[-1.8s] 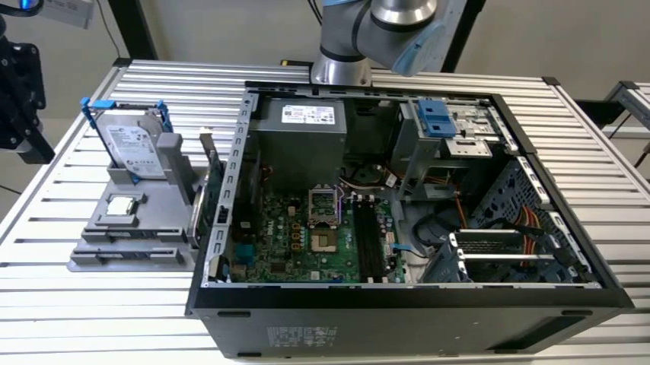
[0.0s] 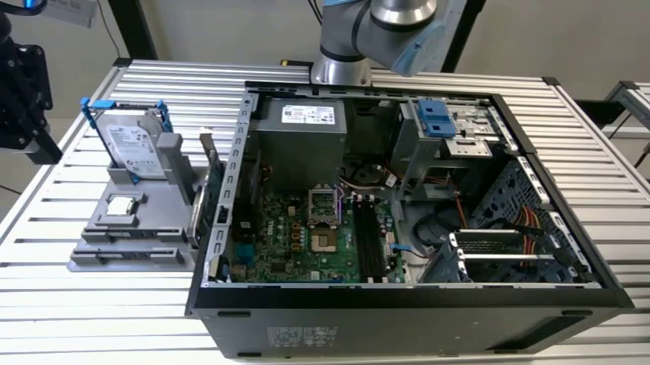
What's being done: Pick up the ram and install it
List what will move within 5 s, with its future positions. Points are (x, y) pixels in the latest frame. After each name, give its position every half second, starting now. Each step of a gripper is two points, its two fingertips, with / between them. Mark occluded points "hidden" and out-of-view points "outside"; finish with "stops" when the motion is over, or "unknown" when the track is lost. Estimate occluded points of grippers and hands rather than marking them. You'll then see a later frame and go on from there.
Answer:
gripper: (50, 159)/(50, 159) (52, 160)/(52, 160) (52, 161)/(52, 161) (56, 147)/(43, 169) (63, 123)/(25, 185) (63, 123)/(25, 185) (64, 123)/(25, 186) (66, 125)/(27, 187) (68, 128)/(29, 190) (69, 130)/(31, 192) (71, 133)/(33, 195)

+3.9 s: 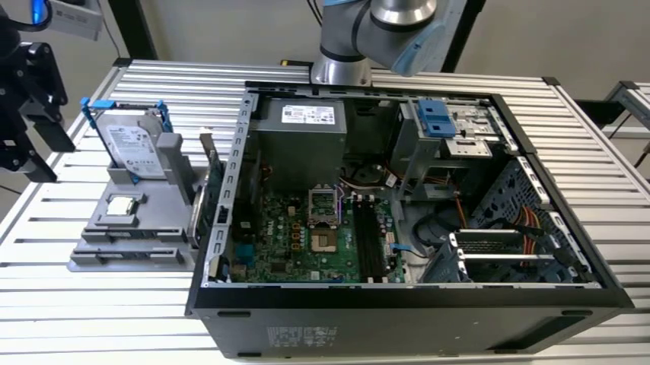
gripper: (68, 127)/(28, 190) (69, 130)/(30, 192) (71, 132)/(33, 194) (73, 135)/(35, 197) (74, 137)/(37, 199) (75, 139)/(39, 201) (76, 140)/(39, 202) (77, 142)/(41, 203) (78, 143)/(42, 205) (79, 145)/(44, 207) (81, 148)/(46, 209)

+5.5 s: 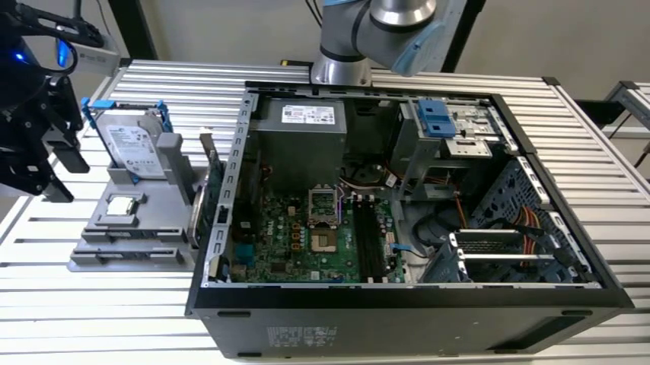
gripper: (82, 150)/(48, 211) (84, 152)/(50, 212) (85, 153)/(52, 214) (87, 156)/(55, 216) (93, 161)/(61, 221) (94, 162)/(63, 222) (95, 164)/(64, 224) (96, 165)/(65, 225) (97, 167)/(67, 227) stops

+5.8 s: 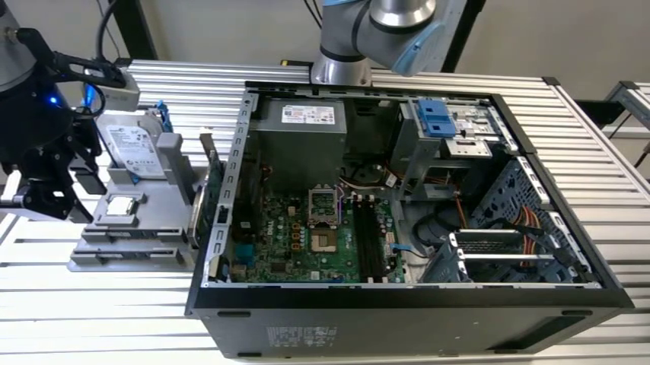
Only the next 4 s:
gripper: (100, 173)/(71, 232) (100, 174)/(71, 234) (101, 176)/(72, 235) (102, 178)/(74, 237) (104, 180)/(75, 239) (105, 182)/(76, 241) (106, 184)/(78, 242) stops

